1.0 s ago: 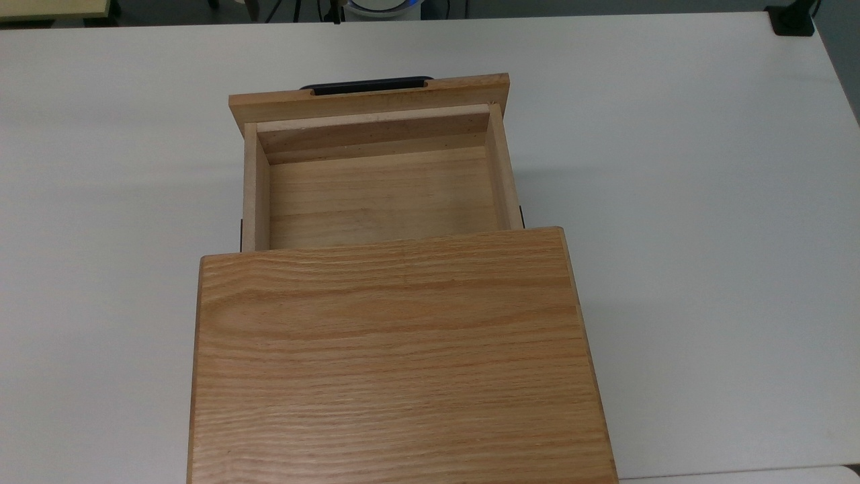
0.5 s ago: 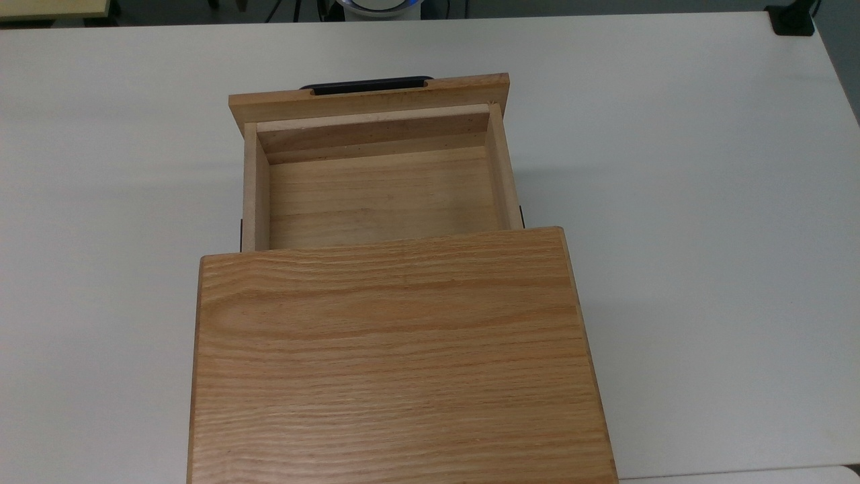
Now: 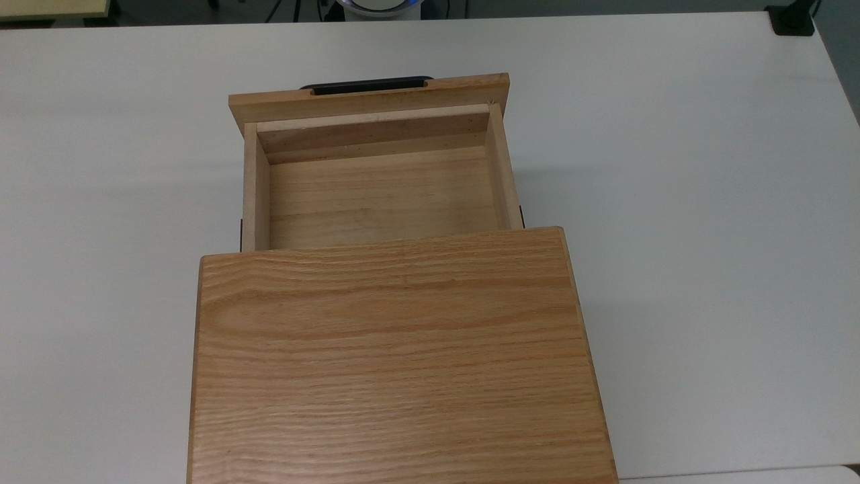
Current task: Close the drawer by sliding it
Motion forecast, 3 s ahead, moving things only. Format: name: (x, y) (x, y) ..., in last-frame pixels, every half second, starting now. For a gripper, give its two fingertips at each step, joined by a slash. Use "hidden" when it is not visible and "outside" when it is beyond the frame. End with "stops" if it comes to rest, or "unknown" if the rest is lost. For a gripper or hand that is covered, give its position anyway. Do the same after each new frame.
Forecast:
wooden drawer with black handle: (379, 186) (379, 186) (379, 188) (383, 229) (389, 306) (391, 346) (392, 358)
gripper: (249, 4)/(324, 8) (274, 14)/(308, 16) (368, 66)/(369, 66) (396, 143)/(397, 143) (404, 221)/(404, 221) (409, 280)/(410, 280) (385, 255)/(388, 255)

